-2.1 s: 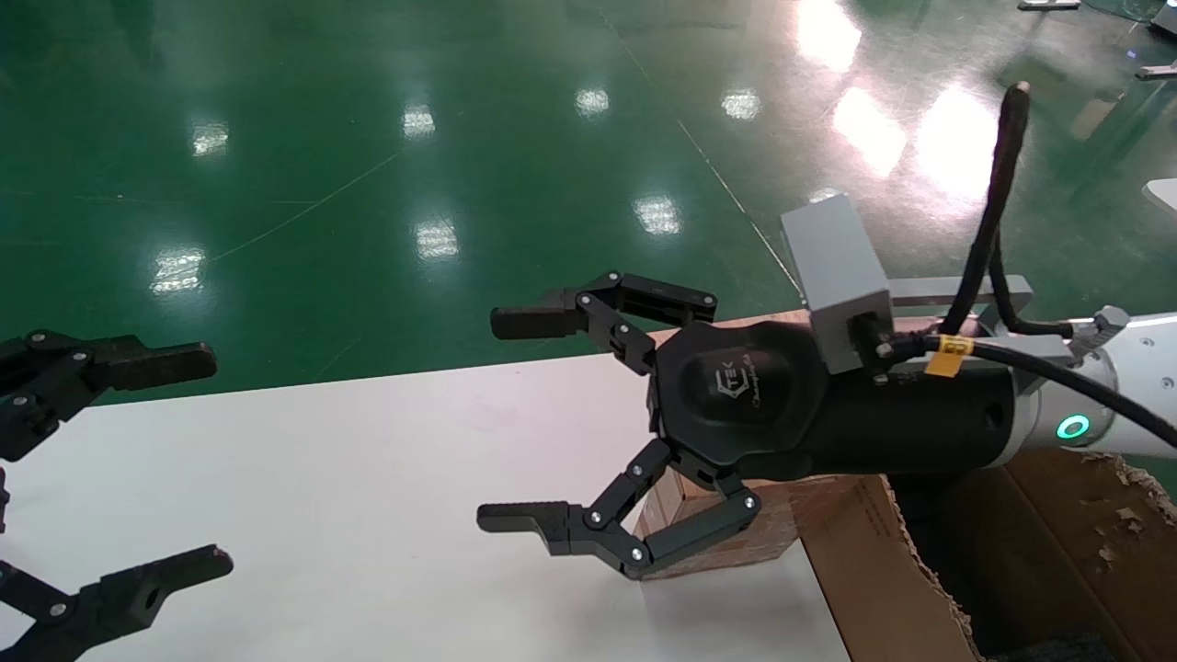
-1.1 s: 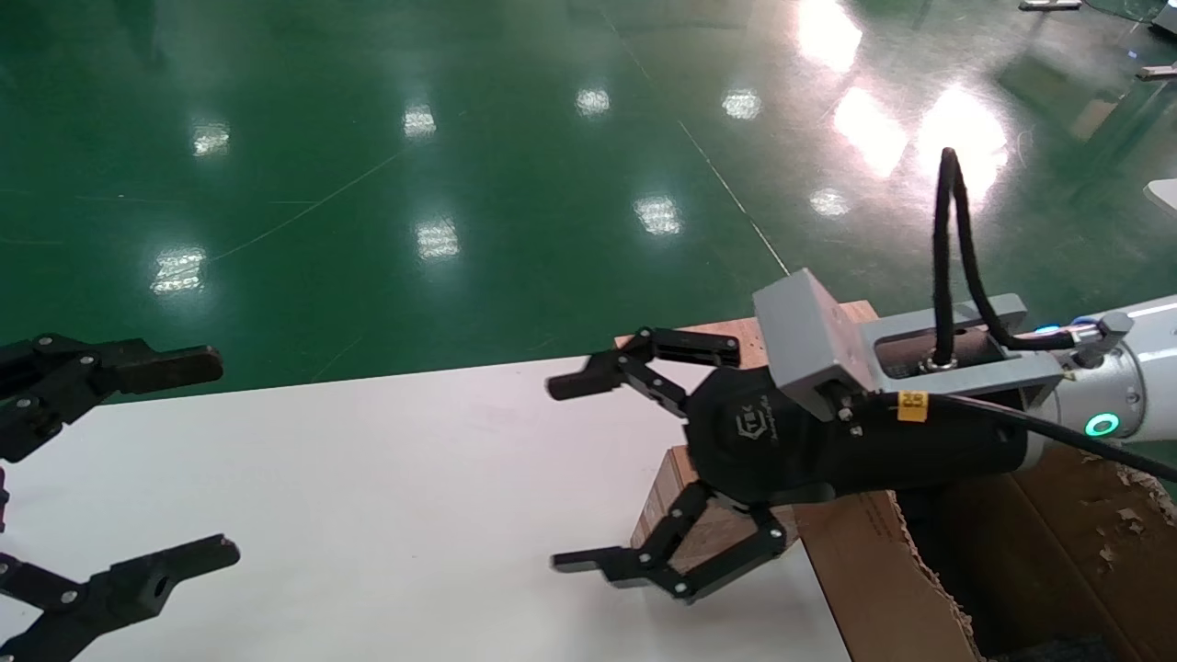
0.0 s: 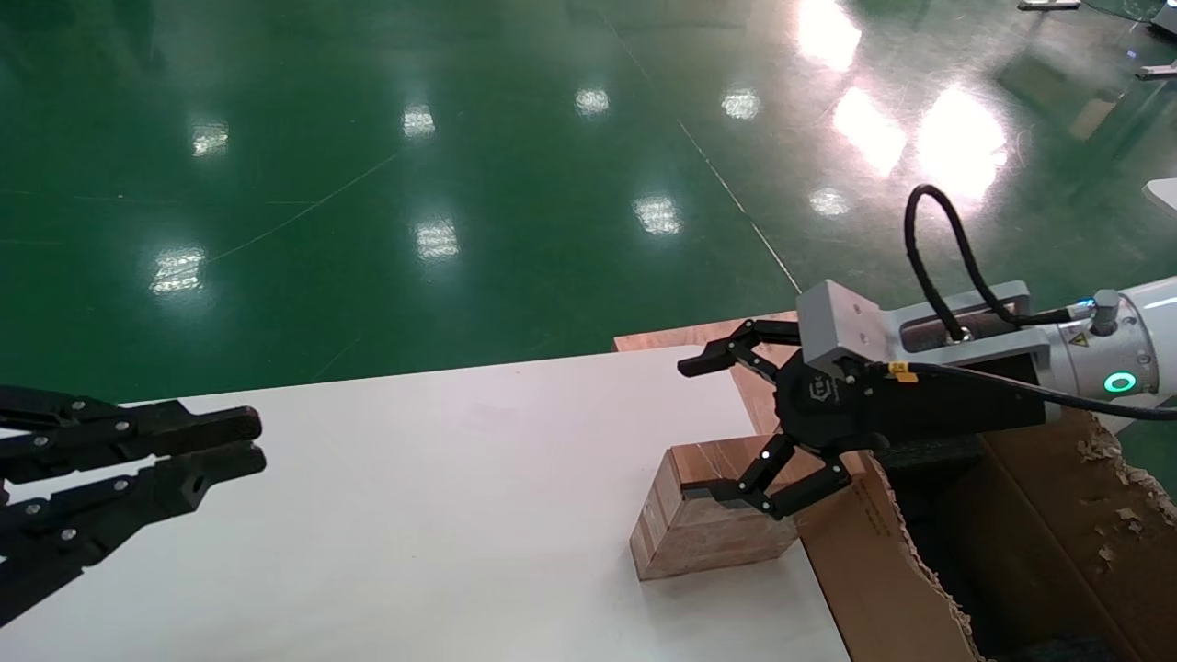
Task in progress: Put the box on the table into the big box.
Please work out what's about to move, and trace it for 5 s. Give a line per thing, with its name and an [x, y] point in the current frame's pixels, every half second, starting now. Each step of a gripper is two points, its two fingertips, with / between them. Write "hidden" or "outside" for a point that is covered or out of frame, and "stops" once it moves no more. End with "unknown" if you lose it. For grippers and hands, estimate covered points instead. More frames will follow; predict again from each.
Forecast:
small brown cardboard box with a round hole: [732, 502] [732, 502] [732, 502] [732, 502] [732, 502] [732, 502] [732, 502] [731, 496] [740, 456] [816, 299] [983, 176]
robot's left gripper: [142, 467]/[139, 429] [143, 452]/[142, 443] [143, 451]/[142, 443] [143, 451]/[142, 443] [143, 451]/[142, 443] [142, 454]/[142, 439] [138, 481]/[134, 417] [119, 525]/[112, 388] [100, 549]/[94, 375] stops
robot's right gripper: [684, 488]/[678, 392] [718, 535]/[695, 433] [750, 517]/[729, 424] [772, 515]/[750, 429] [774, 514]/[751, 431] [774, 512]/[751, 430] [768, 509]/[749, 438] [758, 495]/[747, 454] [759, 455]/[751, 421] [825, 274]/[825, 238] [1036, 171]/[1049, 133]

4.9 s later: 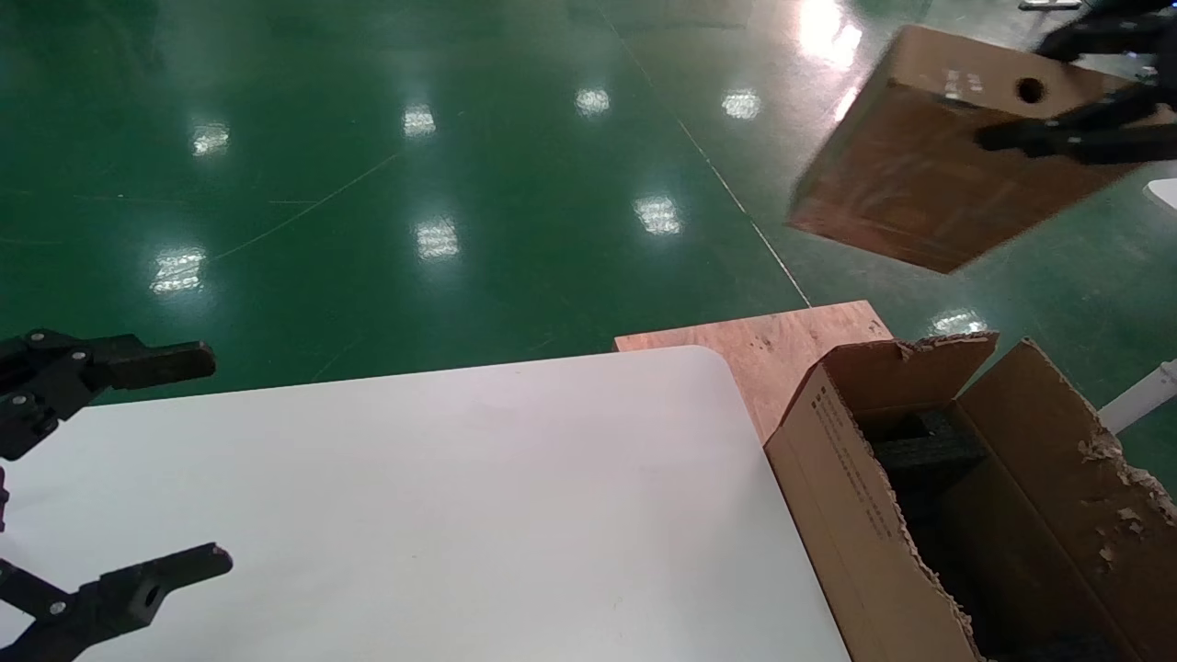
small brown cardboard box with a round hole: [967, 147] [1046, 293] [1103, 403] [1138, 480] [1115, 467] [1107, 484] [1096, 487] stops
robot's right gripper: [992, 164]/[1003, 126] [1119, 270]/[1140, 243] outside outside outside outside [1169, 473]/outside [1153, 460]/outside [1126, 452]/[1153, 446] [1118, 465]/[1140, 460] [1144, 463]/[1165, 458]

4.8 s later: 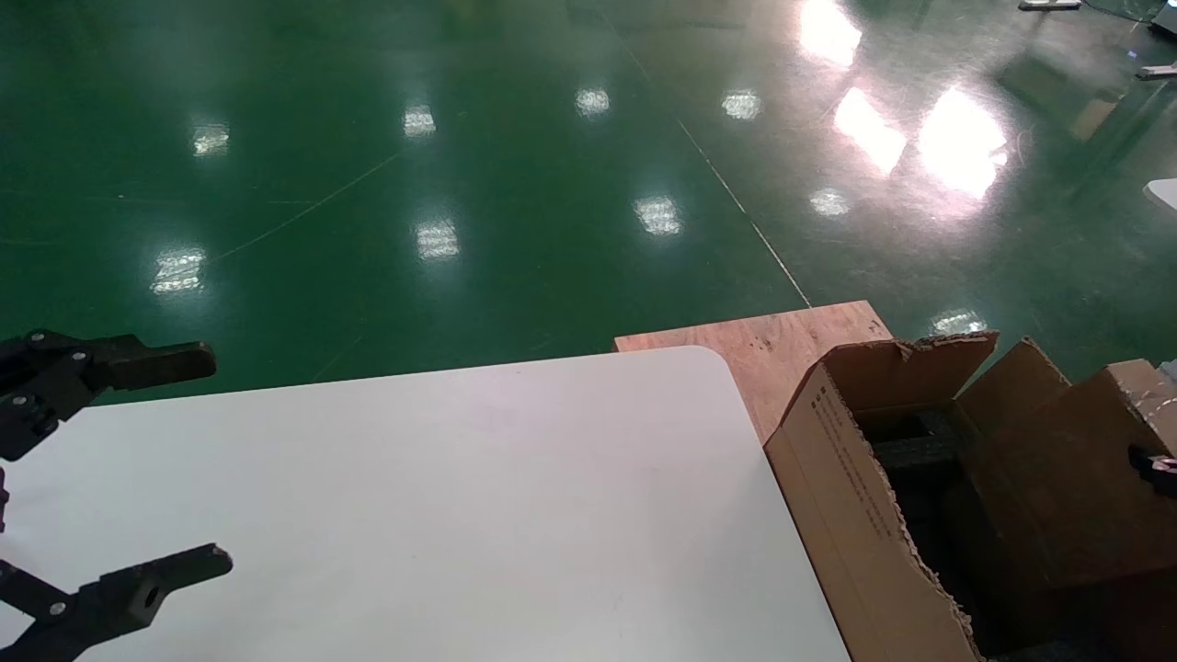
small brown cardboard box with a round hole: [1081, 480] [1096, 493] [1091, 526] [1089, 534] [1087, 541] [1078, 544] [1064, 544] [1033, 561] [997, 581] stops
robot's right gripper: [1133, 460]/[1154, 455] [1151, 473]/[1172, 468] [1152, 502]/[1173, 498] [1149, 524]/[1171, 520] [1154, 531]/[1175, 527] [1146, 518]/[1169, 514] [1141, 517]/[1175, 511] [1127, 514]/outside [1016, 436]/[1072, 399] [895, 386]/[939, 331] [857, 374]/[899, 314]

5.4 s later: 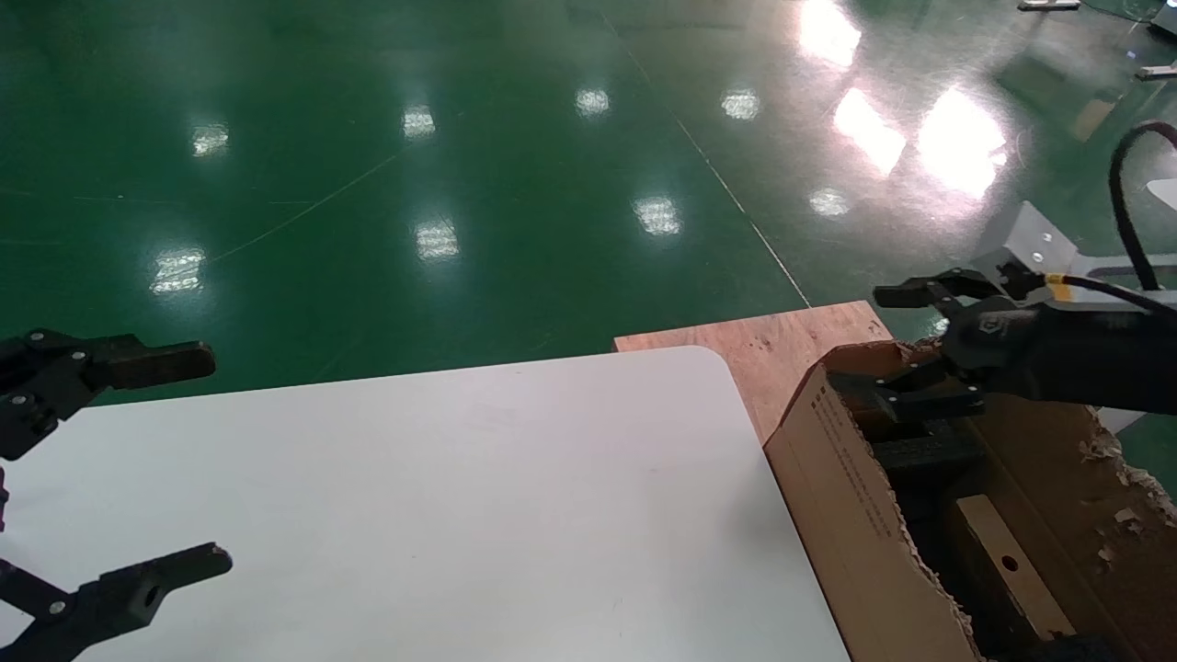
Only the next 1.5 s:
robot's right gripper: [826, 361]/[862, 293] [714, 368]/[735, 282] [585, 419]/[595, 310] unknown

